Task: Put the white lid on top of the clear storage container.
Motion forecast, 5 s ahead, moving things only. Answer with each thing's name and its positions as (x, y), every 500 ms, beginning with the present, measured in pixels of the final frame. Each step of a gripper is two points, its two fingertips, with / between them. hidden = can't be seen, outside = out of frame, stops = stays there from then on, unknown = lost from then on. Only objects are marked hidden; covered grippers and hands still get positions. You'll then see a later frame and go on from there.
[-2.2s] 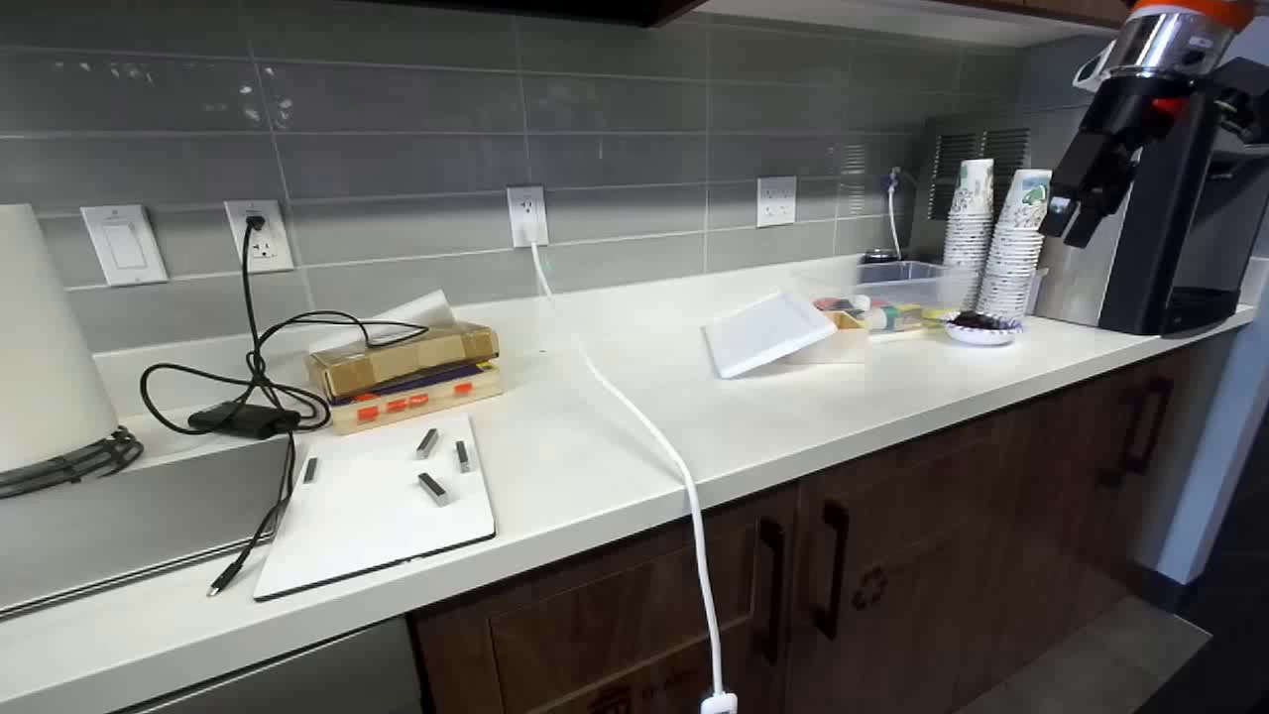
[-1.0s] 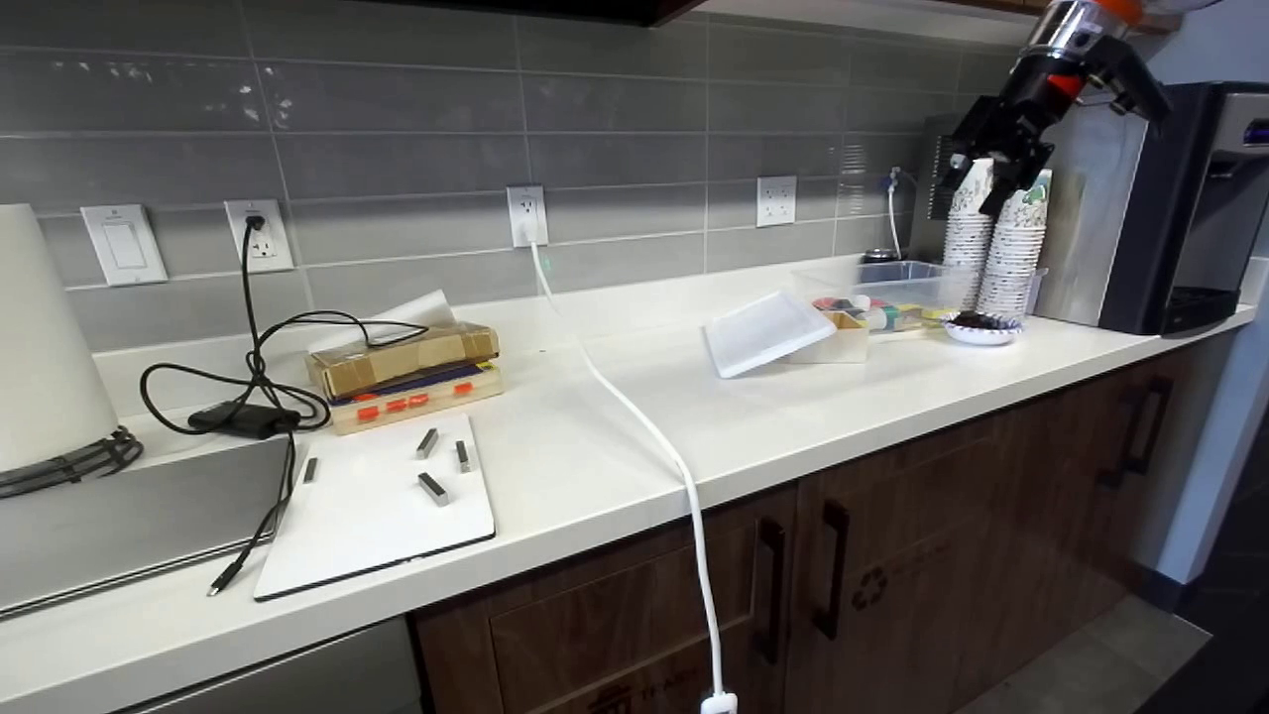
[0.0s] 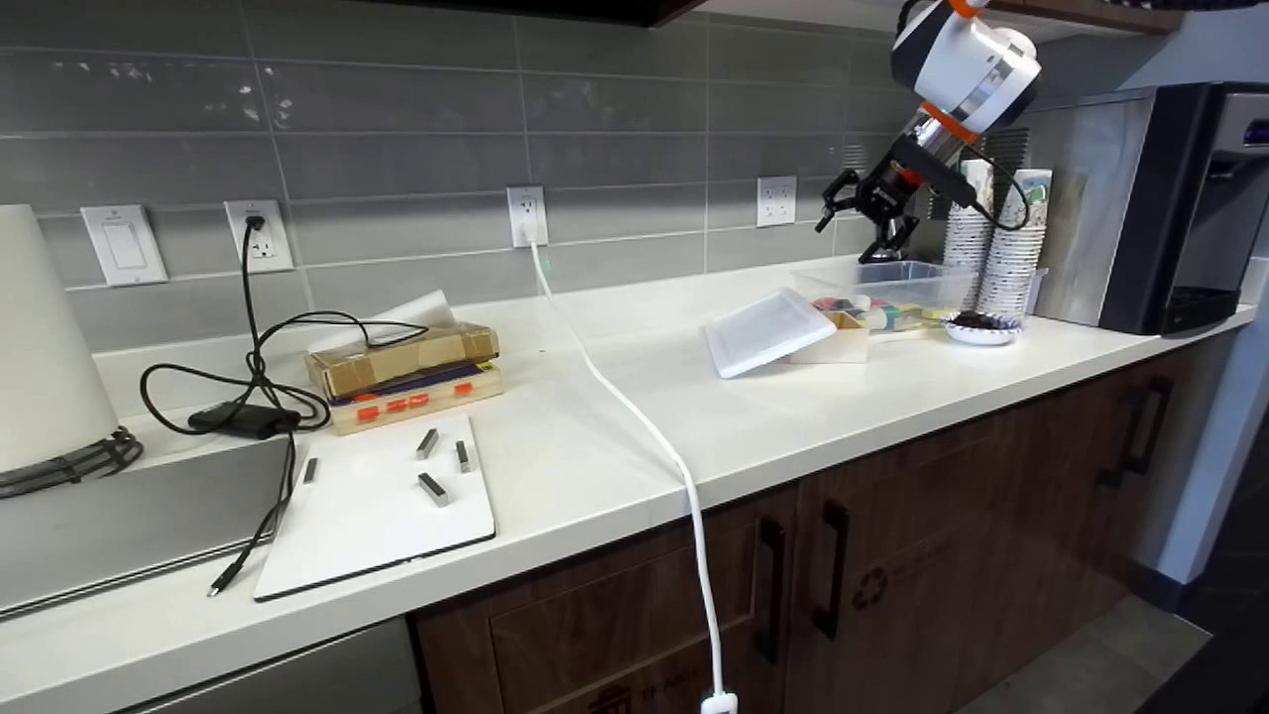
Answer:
white plastic lid: (767, 333) (767, 333) (767, 333) (767, 333) (767, 333) (767, 330) (766, 324) (765, 304) (765, 265) (779, 236) (820, 223)
gripper: (860, 263)/(820, 235) (844, 290)/(804, 262) (841, 307)/(802, 279) (834, 315)/(797, 288) (830, 323)/(793, 297) (813, 323)/(797, 311) (802, 313)/(795, 307) (792, 288)/(785, 283) (788, 252)/(782, 246) (804, 191)/(801, 184) (863, 180)/(860, 172)

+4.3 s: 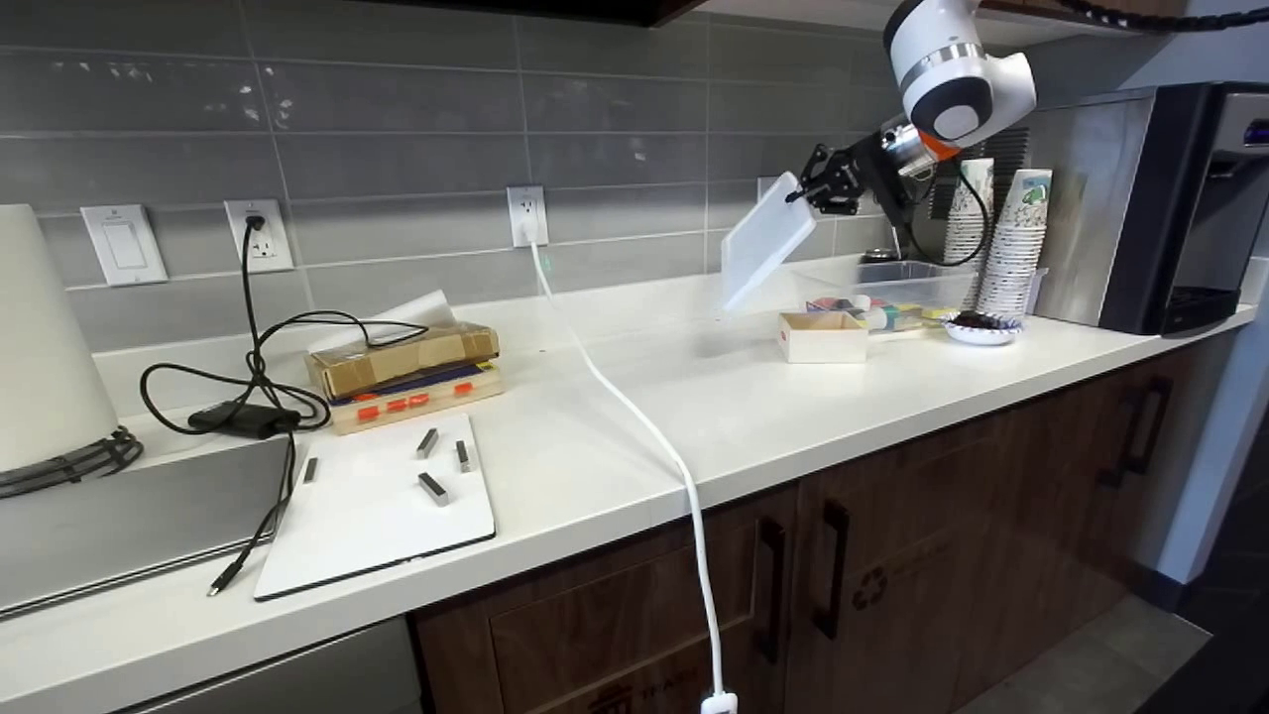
white plastic lid: (765, 240) (806, 227) (847, 214) (863, 203) (870, 210) (877, 217) (882, 225) (877, 228) (873, 233) (871, 239) (867, 245)
gripper: (792, 210)/(788, 203) (846, 174)/(843, 166) (889, 197)/(888, 189) (907, 190)/(906, 182) (923, 186)/(924, 178) (945, 203)/(945, 195) (932, 221)/(933, 213) (934, 226)/(935, 218) (905, 233)/(906, 226) (900, 238)/(900, 231) (917, 242)/(917, 234)

